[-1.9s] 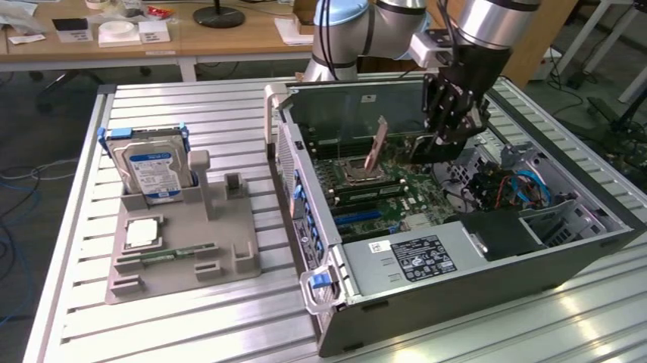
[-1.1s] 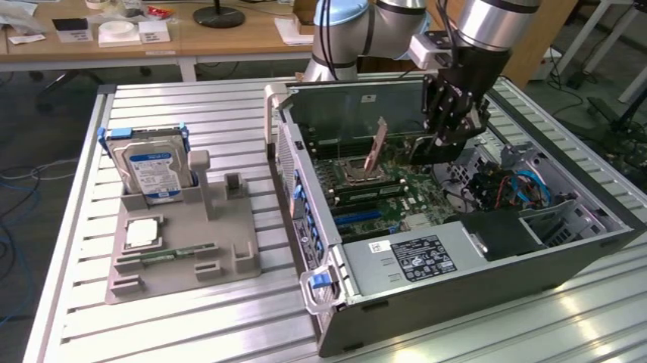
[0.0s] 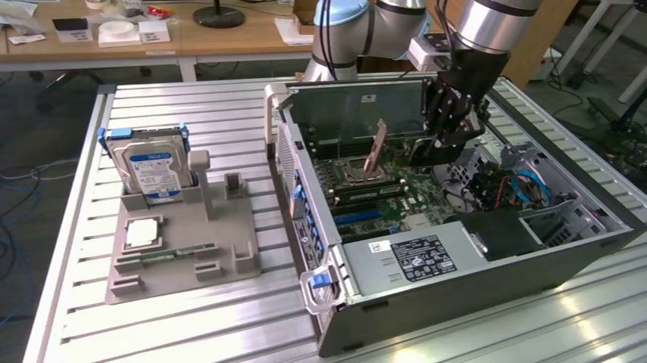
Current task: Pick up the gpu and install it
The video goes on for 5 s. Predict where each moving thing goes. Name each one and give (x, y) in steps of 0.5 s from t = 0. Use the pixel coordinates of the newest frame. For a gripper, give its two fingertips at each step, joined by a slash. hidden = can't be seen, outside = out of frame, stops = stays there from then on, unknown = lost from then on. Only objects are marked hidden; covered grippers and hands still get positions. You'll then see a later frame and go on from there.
graphics card with metal bracket: (414, 152) (414, 154) (413, 154) (413, 156) (412, 157) (412, 158) (410, 160) (408, 161) (406, 163) stops
gripper: (426, 147)/(431, 154) (426, 148)/(430, 155) (425, 149)/(430, 156) (425, 149)/(430, 156) (425, 151)/(429, 158) (424, 152)/(429, 159) (423, 153)/(428, 160) (422, 154)/(426, 161) (421, 156)/(425, 163) (418, 157)/(423, 165) (416, 158)/(420, 165)

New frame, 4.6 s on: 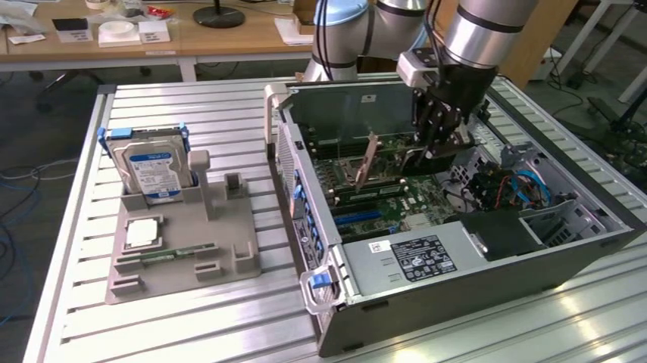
graphics card with metal bracket: (404, 165) (403, 166) (401, 166) (399, 166) (397, 166) (395, 167) (394, 168) (392, 168) stops
gripper: (417, 157)/(422, 165) (416, 158)/(420, 165) (415, 158)/(420, 165) (412, 158)/(417, 166) (410, 159)/(415, 166) (408, 159)/(413, 167) (408, 159)/(412, 167) (406, 160)/(411, 167) (405, 160)/(409, 168) stops

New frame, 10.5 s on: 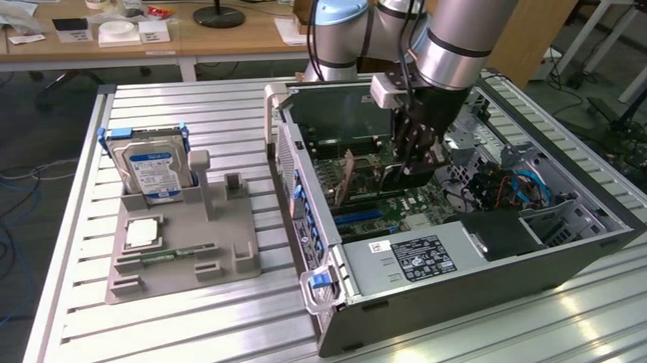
graphics card with metal bracket: (383, 179) (381, 182) (379, 184) (377, 186) (375, 188) (372, 190) (369, 193) stops
gripper: (397, 173)/(401, 180) (394, 176)/(399, 183) (392, 178)/(396, 186) (390, 180)/(394, 188) (387, 182)/(391, 190) (383, 184)/(387, 192) (379, 188)/(383, 196) stops

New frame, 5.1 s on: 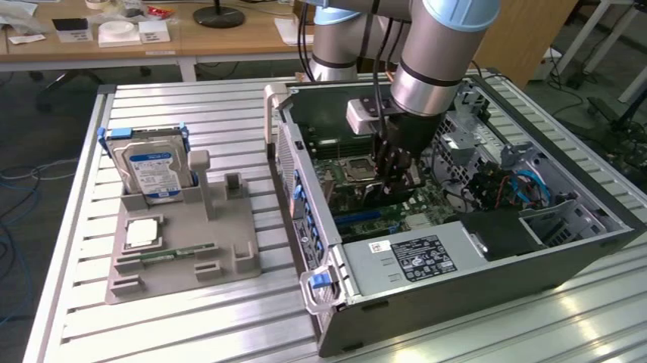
gripper: (378, 191)/(382, 199) (376, 191)/(380, 199) (376, 193)/(379, 200) (375, 193)/(379, 201) (374, 194)/(378, 202) (373, 194)/(377, 202) (372, 196)/(375, 204) stops

